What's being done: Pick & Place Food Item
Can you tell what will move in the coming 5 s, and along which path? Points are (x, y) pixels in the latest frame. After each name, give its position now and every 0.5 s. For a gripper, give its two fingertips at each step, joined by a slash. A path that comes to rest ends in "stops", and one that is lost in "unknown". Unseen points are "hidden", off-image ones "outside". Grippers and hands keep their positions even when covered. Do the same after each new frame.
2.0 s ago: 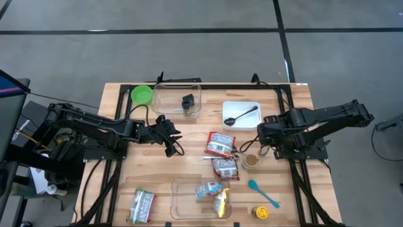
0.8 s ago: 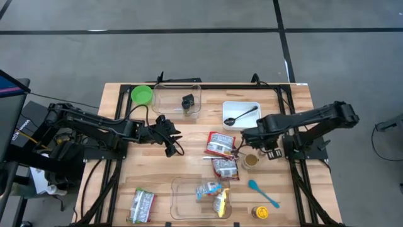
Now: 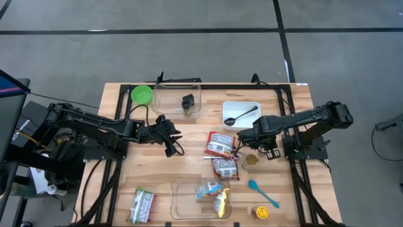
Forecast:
brown hinged compact case: (264, 149) (264, 149) (264, 149) (262, 149) (254, 144) (234, 137) (218, 143) (208, 142) (202, 135) stops
robot's left gripper: (181, 133)/(182, 136) (181, 133)/(182, 136) (181, 134)/(182, 137) (181, 134)/(182, 137) (181, 134)/(182, 137) (185, 132)/(186, 136) (189, 130)/(190, 134) (190, 129)/(191, 133) (195, 130)/(196, 134) (197, 128)/(198, 133) (197, 124)/(199, 133)
robot's right gripper: (269, 144)/(267, 140) (269, 144)/(267, 140) (269, 145)/(268, 142) (268, 143)/(268, 143) (262, 139)/(262, 139) (242, 131)/(242, 131) (228, 133)/(228, 133) (218, 134)/(218, 134) (213, 128)/(213, 128) stops

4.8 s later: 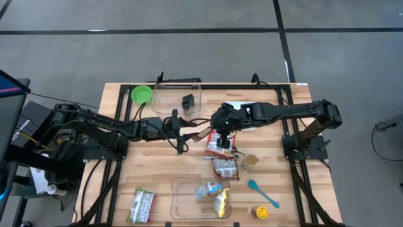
brown hinged compact case: (201, 135) (201, 134) (201, 134) (203, 134) (203, 134) (204, 134) (206, 133) (207, 132) (208, 132) stops
robot's left gripper: (197, 125)/(199, 133) (199, 122)/(201, 131) (207, 123)/(209, 132) (211, 124)/(213, 133) (212, 124)/(213, 131) (212, 125)/(213, 130) (212, 127)/(213, 129) stops
robot's right gripper: (213, 128)/(213, 128) (212, 128)/(212, 128) (214, 128)/(214, 128) (215, 129)/(215, 129) (215, 129)/(215, 129) (215, 129)/(215, 129) (215, 129)/(215, 129) (215, 129)/(215, 129) (215, 130)/(215, 129) (222, 131)/(223, 127) (231, 128)/(232, 125)

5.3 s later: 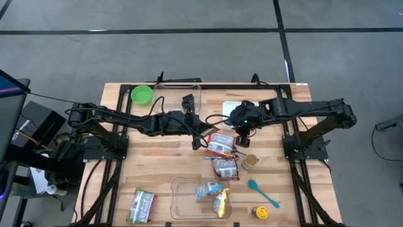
brown hinged compact case: (210, 131) (210, 130) (209, 127) (194, 97) (179, 81) (175, 84) (176, 87) (178, 90) stops
robot's left gripper: (212, 127)/(212, 127) (212, 127)/(212, 127) (211, 121)/(211, 121) (195, 89)/(195, 89) (178, 76)/(178, 76) (171, 80)/(171, 80) (175, 82)/(175, 82) (178, 87)/(178, 87) stops

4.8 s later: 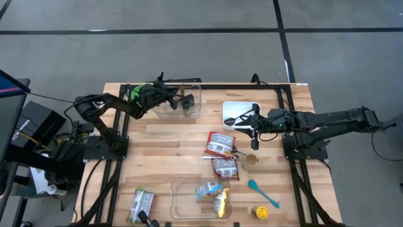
robot's left gripper: (178, 88)/(179, 89) (178, 88)/(179, 89) (177, 85)/(179, 86) (180, 84)/(181, 86) (189, 123)/(189, 124) (180, 158)/(180, 158) (161, 181)/(161, 181) (150, 188)/(150, 188) (156, 182)/(156, 182) (158, 166)/(158, 166) (159, 167)/(159, 167)
robot's right gripper: (235, 129)/(235, 125) (235, 129)/(235, 125) (235, 129)/(235, 125) (235, 129)/(235, 125) (235, 129)/(235, 125) (235, 129)/(235, 125) (235, 129)/(235, 126) (235, 129)/(235, 126) (235, 128)/(235, 125) (235, 125)/(235, 121) (235, 120)/(235, 117)

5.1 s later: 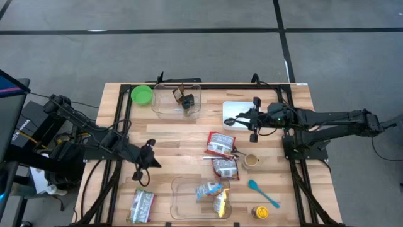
robot's left gripper: (160, 167)/(160, 167) (167, 169)/(166, 169) (164, 173)/(164, 173) (157, 189)/(157, 189) (146, 184)/(146, 184) (137, 195)/(137, 195) (131, 203)/(131, 203) (130, 204)/(130, 205) (132, 201)/(132, 206) (140, 202)/(140, 207) (144, 217)/(143, 218)

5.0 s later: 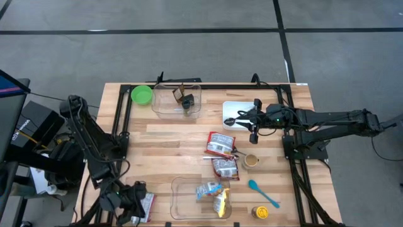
green and white snack bag: (142, 206) (142, 206) (142, 206) (142, 206) (142, 206) (142, 206) (142, 207) (143, 207) (144, 205) (147, 196) (148, 187)
robot's left gripper: (144, 217)/(143, 218) (143, 217)/(143, 217) (135, 208)/(135, 208) (134, 205)/(135, 209) (135, 202)/(138, 210) (136, 205)/(139, 212) (137, 206)/(139, 210) (139, 208)/(139, 208) (141, 204)/(141, 204) (146, 190)/(146, 190) (148, 187)/(148, 188)

